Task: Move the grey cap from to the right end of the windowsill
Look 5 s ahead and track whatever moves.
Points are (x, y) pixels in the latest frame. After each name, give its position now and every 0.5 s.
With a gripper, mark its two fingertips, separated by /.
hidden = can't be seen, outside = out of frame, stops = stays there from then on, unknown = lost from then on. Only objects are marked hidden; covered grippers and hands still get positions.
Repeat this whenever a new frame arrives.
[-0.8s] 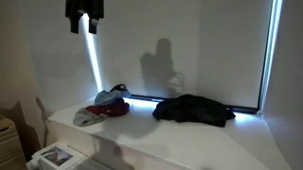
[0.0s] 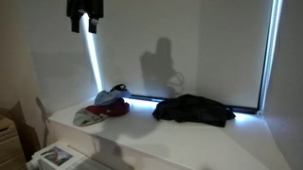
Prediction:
gripper: (93, 33)/(77, 32) (96, 35)/(83, 33) (95, 65)/(84, 65) (88, 71)/(77, 70) (85, 81)/(75, 82) (101, 73)/(93, 72) (114, 70)/(107, 69) (107, 77)/(102, 75) (113, 80)/(110, 80) (112, 82)/(109, 81) (113, 90)/(110, 88)

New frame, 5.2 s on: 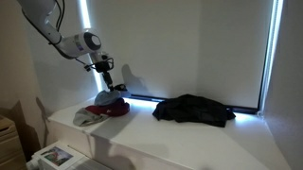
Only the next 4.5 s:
blue-grey baseball cap: (109, 97) (109, 97) (109, 97) (109, 98) (112, 95) (115, 88) (139, 76) (182, 78) (211, 108) (228, 148)
gripper: (113, 90)/(110, 88) (113, 93)/(110, 91) (112, 98)/(110, 96) (113, 99)/(111, 97) (114, 99)/(113, 99) (112, 82)/(112, 82) (132, 64)/(132, 64) (170, 61)/(171, 61) (214, 79)/(215, 78) (194, 104)/(197, 95)

